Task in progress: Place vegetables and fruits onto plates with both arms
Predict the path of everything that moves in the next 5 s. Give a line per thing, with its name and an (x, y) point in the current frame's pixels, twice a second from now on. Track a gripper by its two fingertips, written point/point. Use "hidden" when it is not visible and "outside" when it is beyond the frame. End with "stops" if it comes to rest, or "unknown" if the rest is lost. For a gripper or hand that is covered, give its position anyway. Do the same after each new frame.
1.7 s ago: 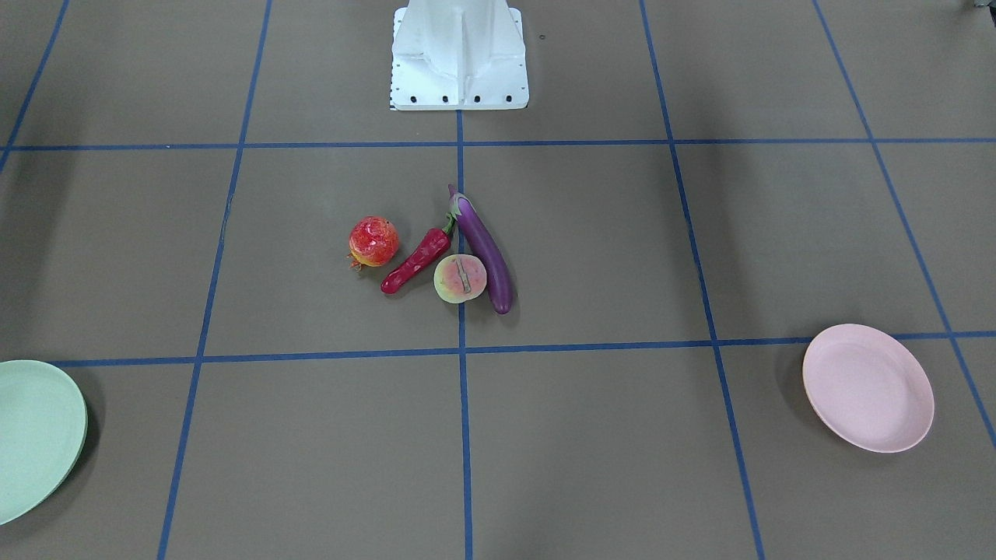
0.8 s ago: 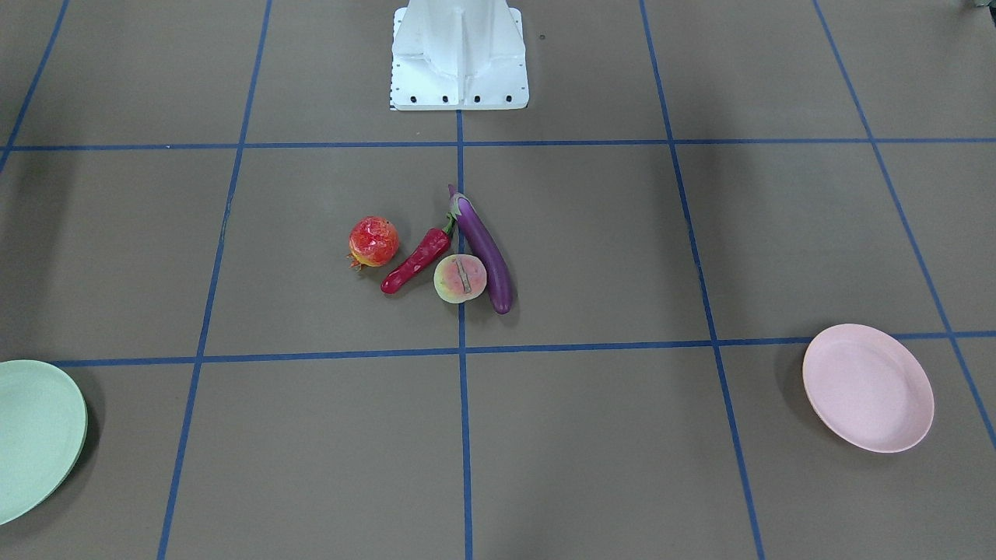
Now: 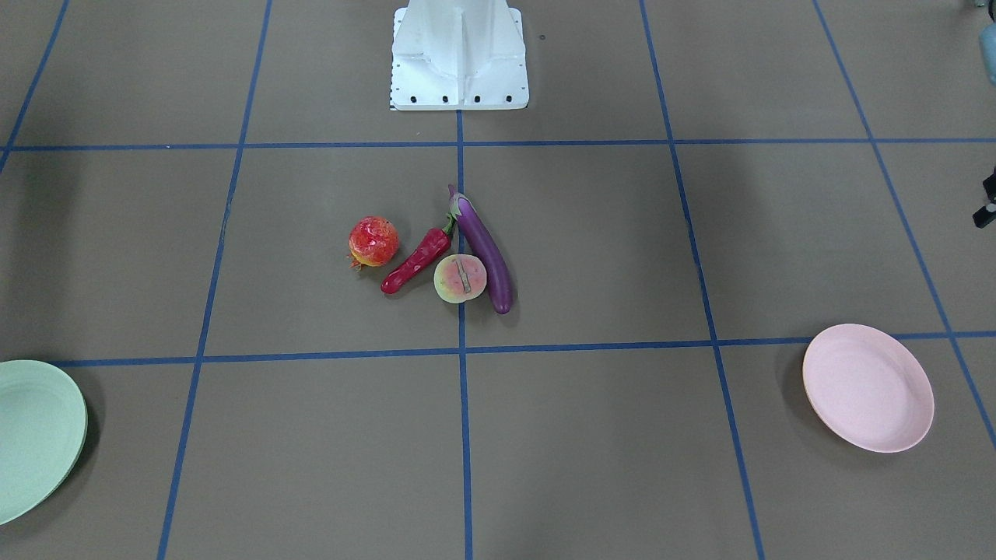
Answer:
purple eggplant: (484, 252) (484, 252) (484, 252) (484, 252) (484, 252) (484, 252) (484, 252) (483, 252) (480, 253) (525, 268) (598, 291)
robot's left gripper: outside/(979, 224) (890, 269)/(830, 261) (690, 252)/(635, 256) (582, 224)/(528, 228) (512, 191)/(460, 194) (488, 206)/(437, 212) (486, 213)/(440, 219) (487, 215)/(444, 222) (473, 220)/(453, 224) (498, 210)/(479, 215) (556, 219)/(536, 227)
robot's right gripper: outside outside outside outside outside outside outside outside outside outside (69, 263)/(3, 274)

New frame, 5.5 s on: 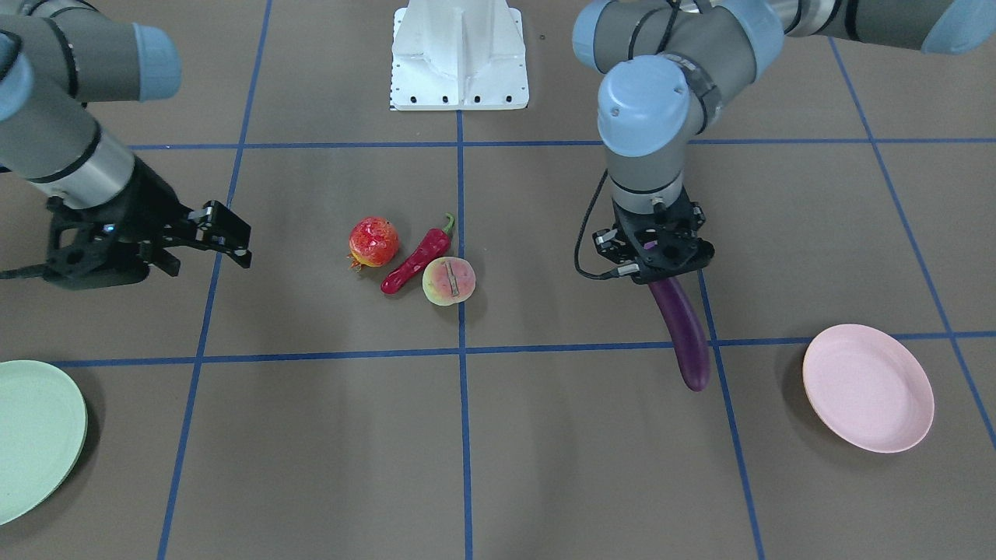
purple eggplant: (674, 316) (801, 384) (897, 431) (929, 437) (926, 415) (922, 398) (915, 391) (910, 388) stops
robot's left gripper: (661, 260)/(638, 266) (792, 313)/(766, 317) (901, 381)/(873, 382) (928, 383)/(901, 383) (934, 359)/(908, 358) (919, 348)/(893, 348) (923, 339)/(877, 341) (934, 339)/(865, 341) stops
robot's right gripper: (247, 262)/(181, 270) (335, 262)/(273, 267) (372, 265)/(311, 269) (388, 267)/(328, 268) (388, 266)/(328, 268) (388, 265)/(327, 267) (390, 264)/(330, 266) (396, 251)/(339, 252) (396, 242)/(340, 242) stops

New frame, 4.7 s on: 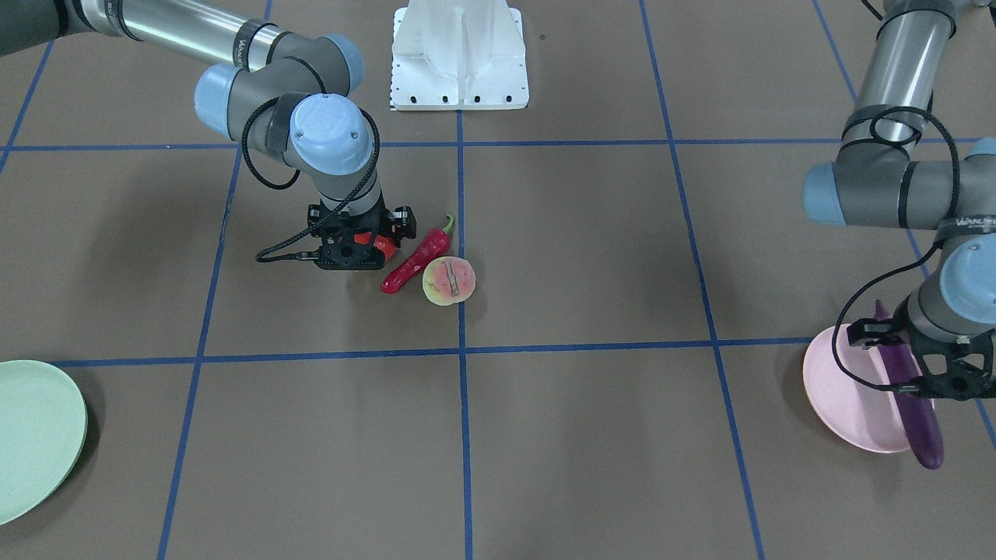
red pomegranate: (373, 241) (376, 238) (366, 238) (328, 244) (250, 277) (143, 331) (59, 376) (38, 395) (17, 414) (3, 428) (6, 428)
robot's left gripper: (937, 341)/(867, 343) (938, 342)/(867, 343) (936, 342)/(864, 343) (871, 319)/(802, 317) (685, 248)/(619, 240) (515, 192)/(450, 177) (438, 222)/(376, 205) (405, 244)/(352, 227) (407, 258)/(358, 242) (408, 264)/(361, 249) (410, 277)/(364, 262)
robot's right gripper: (397, 244)/(343, 244) (401, 241)/(347, 241) (401, 231)/(355, 233) (364, 230)/(312, 232) (284, 271)/(228, 272) (179, 324)/(116, 327) (78, 371)/(9, 376) (22, 414)/outside (6, 424)/outside (13, 429)/outside (25, 426)/outside

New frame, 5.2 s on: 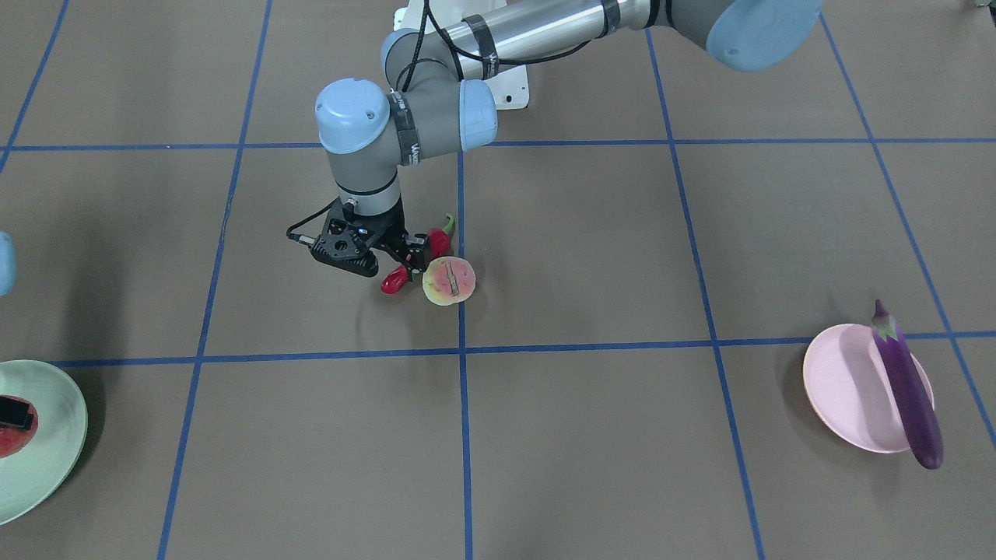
red chili pepper: (419, 260) (419, 257) (420, 255) (419, 250) (416, 240) (412, 229) (418, 228) (456, 249) (555, 312) (695, 351) (837, 389)
robot's left gripper: (410, 278)/(365, 263) (415, 281)/(371, 267) (413, 276)/(373, 263) (411, 271)/(377, 259) (405, 269)/(381, 261) (397, 266)/(385, 262) (398, 265)/(385, 261) (429, 289)/(414, 285) (547, 364)/(528, 359) (727, 438)/(706, 434) (837, 459)/(816, 456)
robot's right gripper: (25, 425)/outside (26, 425)/outside (20, 426)/outside (16, 425)/outside (8, 426)/outside (4, 426)/outside (8, 420)/outside (69, 401)/(3, 400) (193, 372)/(131, 370) (339, 342)/(277, 341) (413, 311)/(353, 312)

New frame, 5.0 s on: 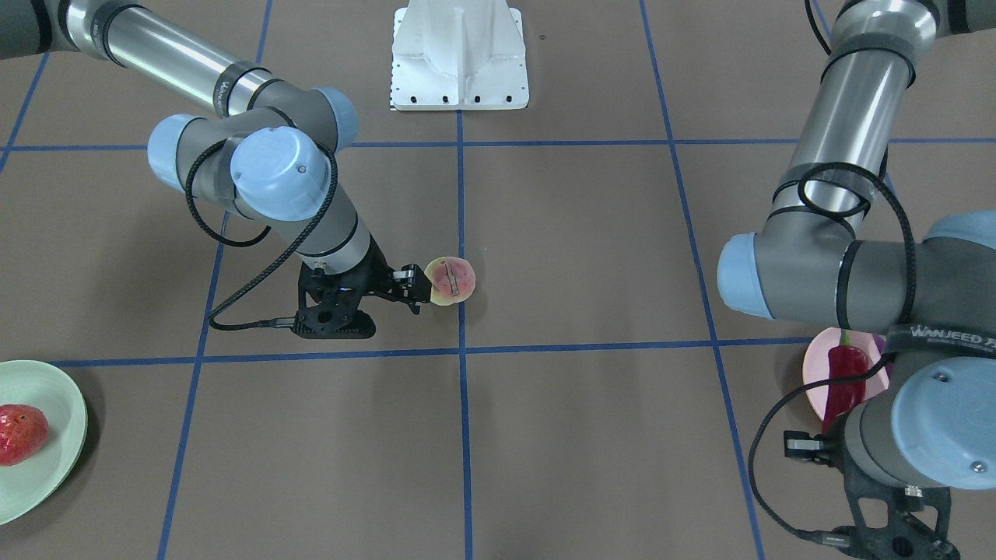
red chili pepper: (844, 390) (858, 387) (872, 383) (881, 383) (877, 388) (873, 393) stops
pink-yellow peach: (448, 280) (448, 280) (448, 280) (448, 280) (447, 281) (447, 281) (427, 289) (395, 300) (364, 311) (161, 362) (11, 400)
robot's left gripper: (841, 459)/(819, 456) (886, 450)/(866, 449) (889, 439)/(870, 437) (892, 438)/(861, 435) (920, 442)/(847, 434) (926, 444)/(852, 437) (925, 446)/(851, 438) (921, 448)/(845, 439) (879, 415)/(801, 403) (870, 392)/(794, 378) (871, 386)/(795, 372)
robot's right gripper: (416, 310)/(356, 311) (455, 289)/(396, 289) (469, 279)/(411, 280) (473, 275)/(416, 276) (474, 282)/(418, 282) (476, 278)/(421, 279) (474, 281)/(425, 281) (479, 275)/(426, 276) (404, 301)/(345, 303) (192, 365)/(119, 375) outside

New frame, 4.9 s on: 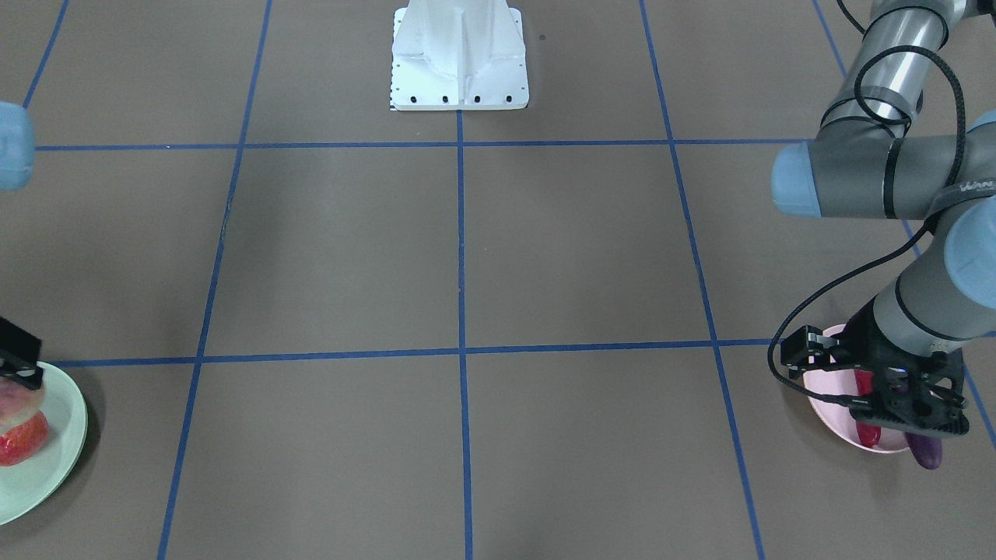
robot's left gripper: (870, 387)/(794, 372) (873, 381)/(796, 365) (874, 378)/(797, 362) (873, 378)/(796, 362) (870, 377)/(794, 361) (871, 378)/(794, 362) (880, 379)/(802, 363) (977, 366)/(894, 348) outside outside outside
robot's right gripper: (35, 381)/outside outside outside outside outside outside outside outside outside outside outside

